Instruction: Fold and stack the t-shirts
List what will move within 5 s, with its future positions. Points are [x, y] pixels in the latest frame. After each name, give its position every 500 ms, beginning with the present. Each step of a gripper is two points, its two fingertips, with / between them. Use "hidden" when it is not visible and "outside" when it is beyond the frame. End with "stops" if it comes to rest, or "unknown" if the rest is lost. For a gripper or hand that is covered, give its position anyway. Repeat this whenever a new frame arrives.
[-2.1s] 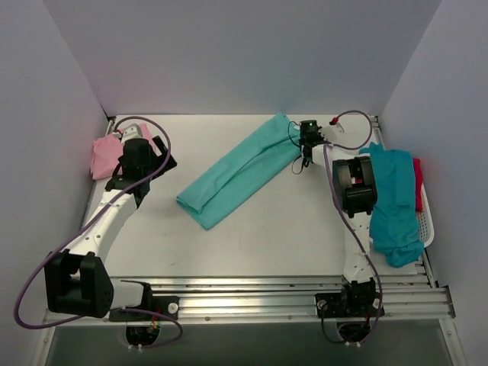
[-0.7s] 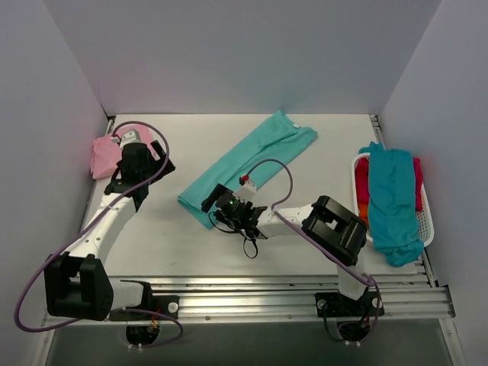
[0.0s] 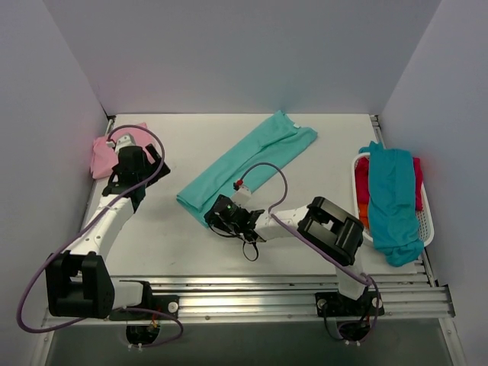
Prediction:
light teal t-shirt: [246, 170] [257, 178] [271, 187] [275, 189] [275, 190] [276, 191] [277, 192] [277, 193] [277, 195] [273, 194] [274, 176]
robot's left gripper: [143, 178]/[164, 166] [140, 182]/[160, 169] [149, 183]/[169, 171] [200, 212]/[222, 209] [216, 248]/[239, 248] [241, 240]/[262, 239] [250, 247]/[271, 247] [253, 251]/[263, 250] [256, 253]/[256, 253] [246, 249]/[246, 249] [246, 205]/[246, 205]
robot's right gripper: [206, 217]/[215, 221] [204, 218]/[205, 219] [281, 243]/[282, 244] [296, 227]/[317, 243] [298, 234]/[311, 242] [288, 243]/[303, 250] [292, 248]/[297, 251] [294, 251]/[296, 252] [298, 253]/[300, 253] [298, 242]/[299, 243] [295, 220]/[297, 221]

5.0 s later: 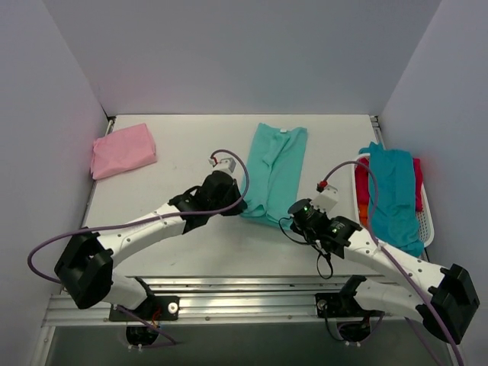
light teal t-shirt: [274, 176] [274, 172] [274, 171] [274, 172] [274, 172] [274, 171] [273, 171] [273, 170] [273, 169] [272, 169] [262, 174]
robot's left gripper: [246, 205]/[246, 205] [247, 193]/[247, 193] [242, 154]/[257, 148] [205, 149]/[220, 140] [219, 197]/[235, 190] [238, 192]/[253, 185] [234, 198]/[250, 191] [232, 204]/[247, 198] [235, 200]/[250, 194] [241, 198]/[241, 198] [232, 213]/[232, 213]
robot's right gripper: [295, 220]/[297, 220] [301, 202]/[302, 203] [291, 156]/[313, 170] [309, 155]/[333, 172] [291, 206]/[313, 219] [282, 205]/[303, 217] [284, 214]/[290, 217] [284, 213]/[286, 214] [284, 213]/[286, 214] [284, 213]/[286, 214] [284, 217]/[286, 218]

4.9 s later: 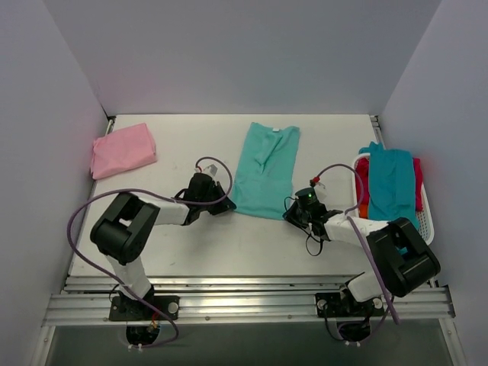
light teal t-shirt: [265, 172] [249, 184] [246, 179] [247, 170] [248, 161] [248, 161] [248, 161] [248, 161] [249, 160] [243, 157] [193, 141]
robot's left gripper: [234, 206]/[234, 206] [228, 217]/[228, 217] [225, 192]/[225, 192] [218, 182]/[218, 182] [216, 119]/[231, 113] [192, 135]/[211, 129] [187, 180]/[206, 172] [201, 171]/[217, 162] [215, 163]/[231, 155] [224, 158]/[224, 158] [172, 121]/[172, 121]
robot's right gripper: [285, 215]/[286, 216] [285, 214]/[287, 215] [279, 189]/[280, 190] [273, 183]/[275, 184] [269, 128]/[288, 142] [275, 123]/[297, 138] [292, 164]/[315, 179] [298, 164]/[323, 179] [299, 167]/[324, 181] [298, 169]/[323, 182] [293, 171]/[317, 183]

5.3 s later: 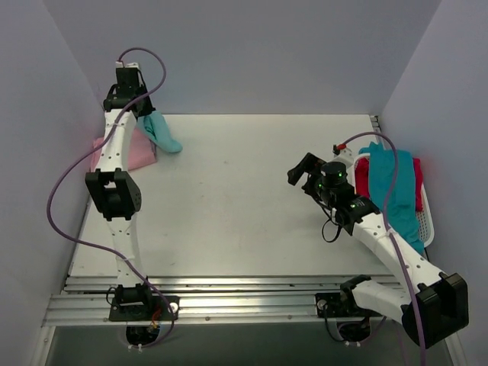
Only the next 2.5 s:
light teal t-shirt: [158, 130] [143, 147] [137, 154] stops
robot's left gripper: [148, 111]/[148, 111] [103, 141]/[116, 137] [86, 145]/[109, 134] [178, 166]/[202, 161] [198, 172]/[220, 170] [153, 163]/[178, 158]
robot's right gripper: [289, 172]/[313, 183] [282, 178]/[306, 188] [282, 178]/[306, 188] [339, 168]/[358, 188] [384, 176]/[397, 204] [351, 164]/[372, 186]

